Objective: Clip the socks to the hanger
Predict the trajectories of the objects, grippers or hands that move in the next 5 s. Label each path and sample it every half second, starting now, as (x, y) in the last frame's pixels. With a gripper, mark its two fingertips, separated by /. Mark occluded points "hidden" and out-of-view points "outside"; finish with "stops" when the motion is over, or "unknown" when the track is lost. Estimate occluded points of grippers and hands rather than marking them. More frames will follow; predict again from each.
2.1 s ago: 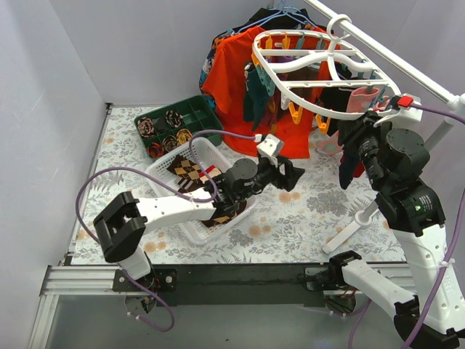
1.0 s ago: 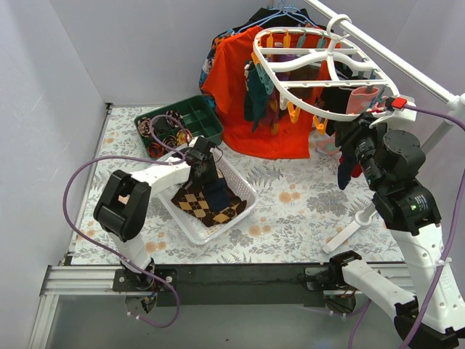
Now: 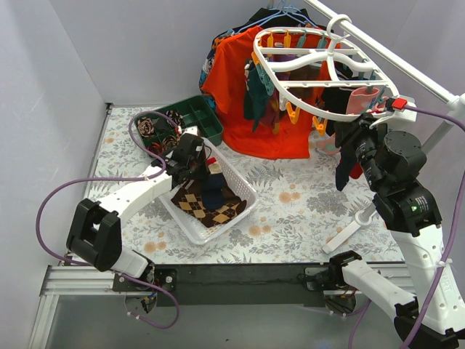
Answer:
navy sock with red and white cuff: (214, 185) (218, 184) (250, 165) (291, 164) (309, 166) (315, 165) (313, 163) (314, 158) stops
robot's left gripper: (205, 171)/(208, 170) (213, 173)/(213, 173) (245, 144)/(245, 144) (293, 147)/(293, 147) (313, 144)/(313, 144) (317, 142)/(317, 142) (317, 140)/(317, 140) (319, 137)/(319, 137) stops
robot's right gripper: (336, 121)/(344, 123) (336, 121)/(343, 123) (333, 122)/(341, 123) (331, 121)/(339, 122) (330, 122)/(338, 122) (328, 122)/(336, 122) stops

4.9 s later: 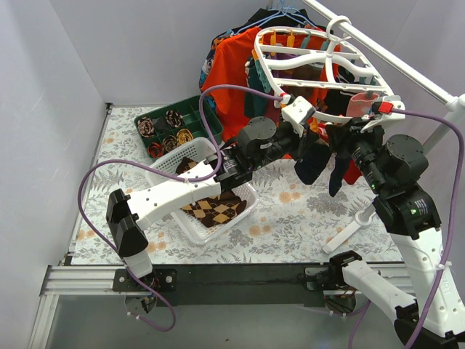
navy sock with red and white cuff: (314, 156) (315, 164) (330, 153) (324, 163) (327, 161) (330, 160) (331, 160) (332, 160) (333, 160) (339, 160) (344, 160)
robot's left gripper: (320, 135)/(320, 135) (313, 135)/(322, 144) (282, 135)/(301, 153) (275, 134)/(294, 149) (277, 135)/(295, 150) (292, 137)/(308, 153) (312, 125)/(326, 145) (317, 120)/(330, 138) (328, 125)/(331, 129) (330, 129)/(331, 130) (329, 132)/(330, 133)
robot's right gripper: (326, 124)/(334, 124) (324, 126)/(343, 124) (333, 130)/(354, 127) (310, 141)/(326, 131) (310, 128)/(326, 124) (326, 122)/(339, 120) (333, 122)/(344, 121) (334, 125)/(346, 124) (337, 126)/(348, 125) (333, 128)/(348, 125) (348, 124)/(362, 124)

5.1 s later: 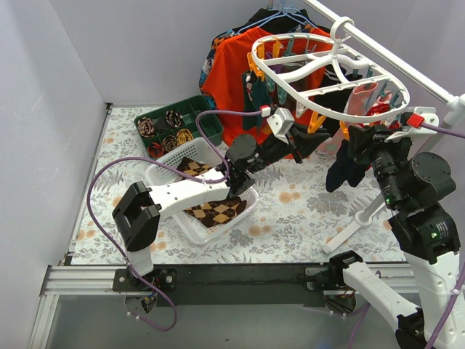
navy sock with red and white cuff: (344, 160) (352, 157) (348, 161) (353, 160) (353, 160) (353, 159) (348, 161) (354, 159) (350, 161) stops
robot's left gripper: (329, 132)/(330, 133) (329, 133)/(330, 135) (329, 135)/(330, 137) (317, 136)/(324, 146) (335, 142)/(343, 156) (341, 133)/(349, 143) (345, 136)/(347, 138) (344, 137)/(346, 140) (344, 138)/(346, 141) (342, 138)/(346, 143) (299, 163)/(312, 176)
robot's right gripper: (349, 124)/(362, 124) (346, 122)/(361, 122) (351, 122)/(356, 122) (353, 124)/(353, 124) (350, 124)/(350, 124) (349, 124)/(349, 124) (347, 124)/(352, 124) (339, 129)/(360, 127) (331, 127)/(349, 125) (337, 125)/(346, 124) (338, 125)/(346, 125)

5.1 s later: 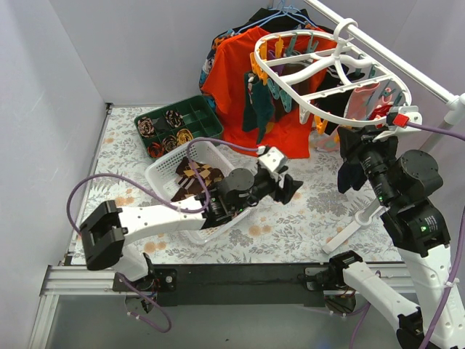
brown argyle sock: (199, 177) (199, 177) (199, 177) (199, 177) (202, 173) (207, 157) (238, 137) (281, 169) (298, 172) (306, 167) (306, 166)
robot's left gripper: (289, 168)/(302, 180) (209, 179)/(224, 180) (184, 169)/(195, 164) (189, 171)/(192, 169) (189, 165)/(189, 165) (206, 137)/(206, 137) (238, 117)/(238, 117) (290, 157)/(290, 157) (309, 158)/(309, 158) (312, 154)/(312, 154) (313, 153)/(313, 153)
robot's right gripper: (338, 125)/(346, 125) (338, 126)/(345, 125) (336, 127)/(344, 126) (336, 128)/(344, 127) (337, 128)/(344, 127) (337, 128)/(344, 127) (335, 128)/(342, 127) (331, 128)/(338, 128) stops

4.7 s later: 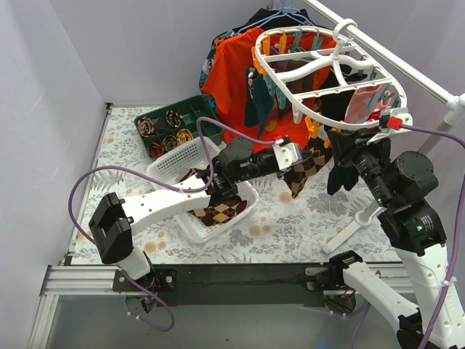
brown argyle sock: (307, 164) (306, 167) (306, 169) (306, 165) (308, 159) (329, 170) (326, 174) stops
robot's left gripper: (313, 153)/(313, 153) (313, 154)/(313, 154) (312, 155)/(312, 155) (312, 152)/(312, 152) (314, 147)/(314, 147) (312, 144)/(314, 151) (300, 132)/(311, 152) (308, 130)/(316, 146) (316, 124)/(322, 139) (322, 127)/(327, 138) (335, 138)/(339, 146)
robot's right gripper: (327, 129)/(334, 128) (329, 129)/(336, 128) (330, 129)/(337, 128) (327, 130)/(333, 129) (325, 131)/(332, 129) (324, 131)/(342, 128) (331, 131)/(355, 128) (336, 134)/(360, 130) (331, 138)/(354, 132) (326, 140)/(346, 133) (325, 137)/(344, 132)

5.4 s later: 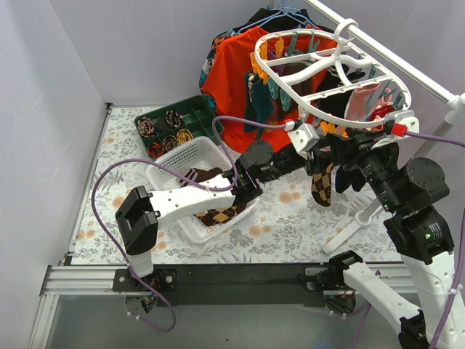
navy sock with red and white cuff: (349, 161) (354, 160) (362, 157) (358, 158) (357, 159) (356, 159) (357, 159) (356, 159) (356, 160) (361, 158) (367, 156)
brown argyle sock: (326, 174) (336, 174) (344, 172) (342, 172) (340, 172) (338, 173) (338, 173) (337, 173) (337, 173) (344, 172) (352, 172)
robot's left gripper: (339, 141)/(344, 150) (342, 142)/(347, 151) (330, 140)/(338, 151) (329, 134)/(337, 146) (328, 131)/(337, 145) (317, 129)/(326, 145) (330, 130)/(336, 146) (335, 128)/(340, 142) (337, 132)/(338, 135) (342, 137)/(344, 140) (343, 137)/(345, 140)
robot's right gripper: (326, 131)/(343, 126) (330, 125)/(338, 123) (335, 127)/(341, 126) (337, 127)/(349, 127) (339, 126)/(350, 126) (341, 127)/(351, 127) (341, 127)/(352, 127) (341, 127)/(351, 127) (340, 128)/(350, 128) (331, 131)/(349, 128) (330, 129)/(345, 127)

